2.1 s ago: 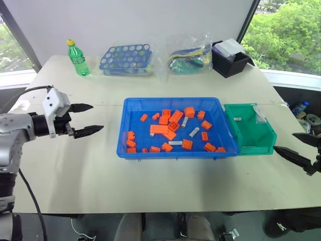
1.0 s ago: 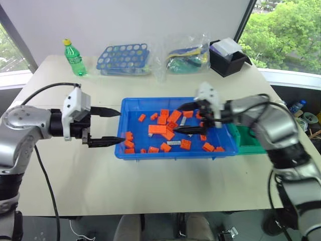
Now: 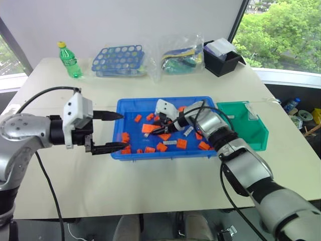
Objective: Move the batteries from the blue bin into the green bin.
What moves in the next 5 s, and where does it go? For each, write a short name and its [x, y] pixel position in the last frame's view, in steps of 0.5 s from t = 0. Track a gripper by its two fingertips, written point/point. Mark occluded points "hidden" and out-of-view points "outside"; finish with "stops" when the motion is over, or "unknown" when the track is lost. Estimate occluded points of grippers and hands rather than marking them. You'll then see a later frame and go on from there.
gray battery: [149, 132] [148, 132] [149, 132] [152, 126] [157, 115] [199, 101] [243, 124] [242, 132] hidden [245, 133] [244, 133]
gray battery: [170, 143] [169, 143] [170, 143] [172, 143] [172, 145] [175, 146] [173, 145] [173, 145] [174, 145] [182, 127] [212, 110]
long orange brick: [151, 129] [167, 122] [182, 125] [183, 126] [183, 126] [184, 126] [182, 125] [183, 125] stops
left gripper: [124, 117]/[129, 145] [127, 111]/[131, 138] [125, 111]/[130, 137] [125, 110]/[130, 136] [127, 108]/[133, 134] [131, 111]/[137, 136] [141, 109]/[146, 135] [143, 110]/[148, 136] [140, 110]/[146, 137] [139, 110]/[145, 137] [145, 111]/[149, 138]
right gripper: [153, 124]/[150, 133] [170, 112]/[164, 124] [163, 113]/[154, 127] [151, 113]/[144, 126] [156, 111]/[151, 119] [195, 101]/[192, 104] [232, 116]/[228, 121] [189, 112]/[182, 131] [176, 133]/[174, 147] [183, 124]/[182, 130] [215, 106]/[211, 111]

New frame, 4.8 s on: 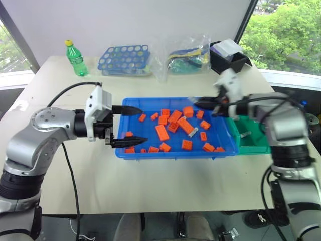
gray battery: [245, 134] [242, 133] hidden hidden hidden hidden hidden [238, 142] hidden hidden hidden
gray battery: [196, 100] [237, 124] hidden hidden [249, 135] [249, 135] [248, 134] [248, 134] hidden [247, 134] [248, 134]
gray battery: [193, 132] [191, 132] [192, 132] [192, 132] [192, 133] [200, 132] [222, 130] [240, 128] hidden hidden [234, 129]
long orange brick: [186, 126] [184, 125] [184, 125] [185, 126] [185, 126] [185, 126] [186, 126] [186, 126] [186, 126] [170, 120] [152, 124]
left gripper: [143, 112]/[148, 139] [148, 109]/[151, 136] [145, 110]/[149, 137] [142, 110]/[148, 137] [143, 105]/[149, 132] [144, 103]/[150, 129] [146, 103]/[152, 129] [147, 103]/[153, 129] [146, 103]/[152, 129] [145, 103]/[151, 129] [146, 101]/[152, 127]
right gripper: [196, 99]/[194, 104] [243, 117]/[238, 121] [220, 120]/[211, 127] [197, 123]/[184, 134] [194, 128]/[185, 136] [201, 125]/[192, 132] [222, 113]/[207, 119] [217, 107]/[200, 115] [189, 117]/[177, 127] [172, 115]/[164, 122] [166, 116]/[157, 124]

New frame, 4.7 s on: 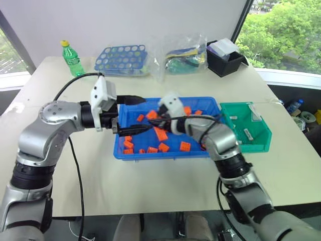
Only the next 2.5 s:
gray battery: hidden hidden [182, 121] [190, 117] [224, 109] [239, 130]
long orange brick: [154, 118] [151, 127] [148, 135] stops
right gripper: [156, 114]/[148, 121] [172, 117]/[164, 126] [184, 119]/[176, 128] [191, 115]/[187, 118] [227, 105]/[221, 109] [251, 115]/[238, 122]

